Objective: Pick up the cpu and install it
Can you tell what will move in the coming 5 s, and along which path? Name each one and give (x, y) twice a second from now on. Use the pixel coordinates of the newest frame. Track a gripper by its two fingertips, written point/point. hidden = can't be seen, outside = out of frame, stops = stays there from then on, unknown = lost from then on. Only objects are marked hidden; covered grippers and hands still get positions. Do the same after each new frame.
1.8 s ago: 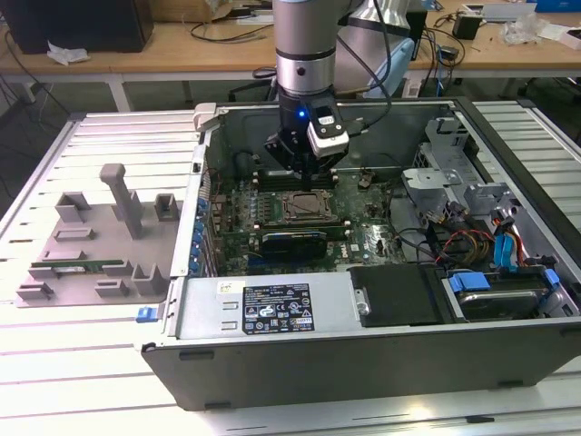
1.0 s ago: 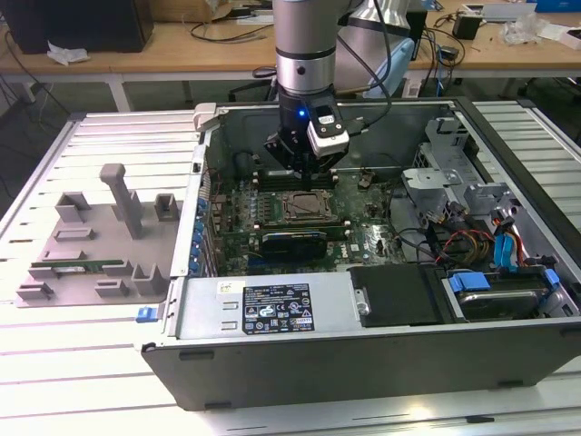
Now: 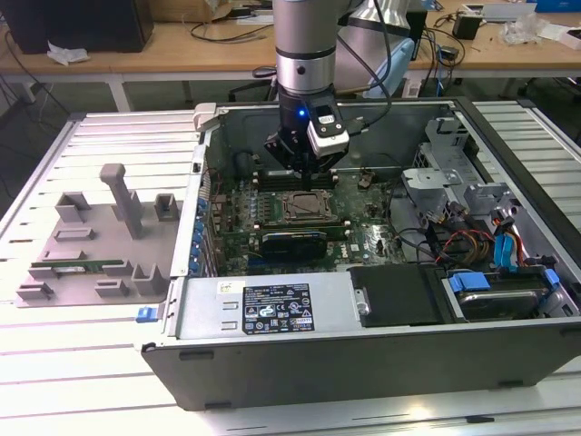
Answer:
gripper: (308, 189)/(308, 189) (308, 189)/(308, 189) (308, 189)/(308, 189) (309, 190)/(308, 190) (309, 194)/(309, 194) (309, 196)/(309, 196) (310, 199)/(309, 199) (310, 203)/(310, 203) (311, 207)/(311, 207) stops

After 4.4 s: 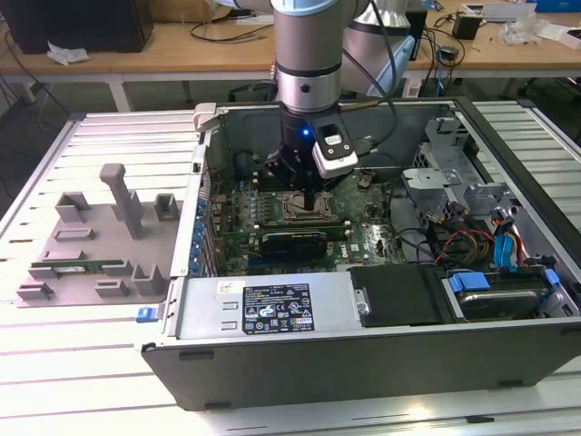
gripper: (311, 208)/(310, 208) (310, 208)/(310, 208) (307, 208)/(307, 208) (307, 208)/(307, 208) (306, 209)/(306, 209) (304, 209)/(303, 209) (302, 210)/(301, 210) (299, 211)/(299, 211) stops

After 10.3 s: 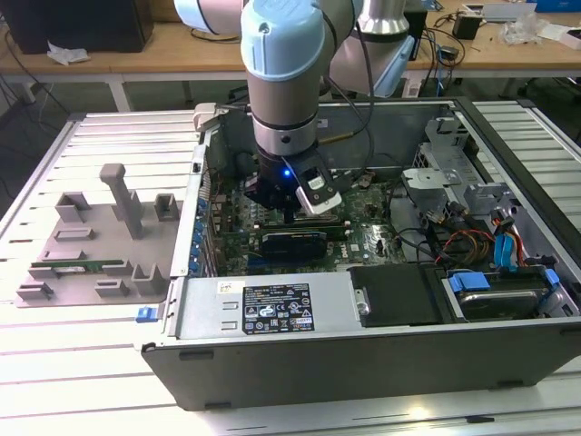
gripper: (290, 219)/(290, 219) (289, 219)/(289, 219) (285, 219)/(285, 219) (284, 218)/(284, 218) (284, 217)/(283, 217) (284, 217)/(283, 217) (284, 209)/(284, 209) (284, 203)/(284, 203) (284, 196)/(284, 196) (284, 189)/(284, 189) (286, 189)/(286, 189)

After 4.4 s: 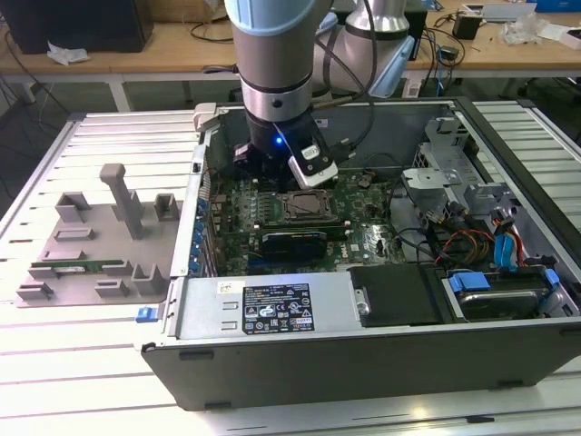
gripper: (284, 191)/(284, 191) (285, 189)/(284, 189) (298, 189)/(298, 189) (304, 190)/(303, 190) (305, 196)/(304, 196) (305, 199)/(304, 199) (302, 205)/(302, 205) (295, 210)/(294, 210) (295, 213)/(294, 213) (291, 218)/(291, 218) (288, 221)/(287, 221)

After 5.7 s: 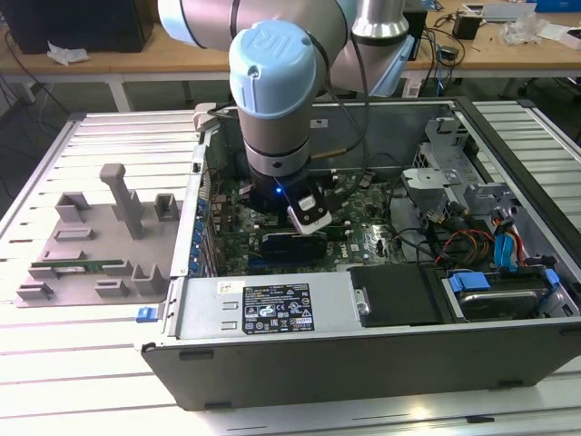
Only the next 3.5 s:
gripper: (284, 220)/(284, 220) (283, 219)/(283, 219) (281, 220)/(281, 220) (281, 220)/(280, 220) (281, 216)/(281, 216) (281, 211)/(280, 211) (281, 205)/(281, 205) (281, 198)/(281, 198)

